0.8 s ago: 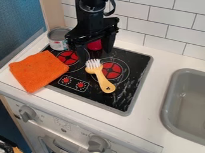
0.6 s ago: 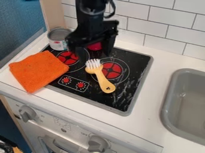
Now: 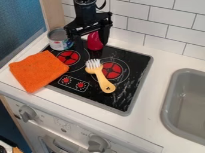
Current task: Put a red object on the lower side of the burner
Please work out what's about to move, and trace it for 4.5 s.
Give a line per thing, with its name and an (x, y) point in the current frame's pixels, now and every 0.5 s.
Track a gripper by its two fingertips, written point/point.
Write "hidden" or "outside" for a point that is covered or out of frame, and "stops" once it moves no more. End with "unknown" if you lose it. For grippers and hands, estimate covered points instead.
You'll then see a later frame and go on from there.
red dome-shaped toy: (95, 41) (95, 41) (95, 41) (94, 41) (94, 32) (105, 39) (119, 64) (131, 84) stops
black robot gripper: (80, 52)/(104, 45) (84, 43)/(106, 39) (88, 45)/(106, 40) (88, 46)/(104, 42) (88, 37)/(105, 34) (96, 44)/(116, 40) (109, 70)/(131, 66) (119, 91)/(143, 87) (120, 92)/(142, 89) (117, 94)/(143, 89)

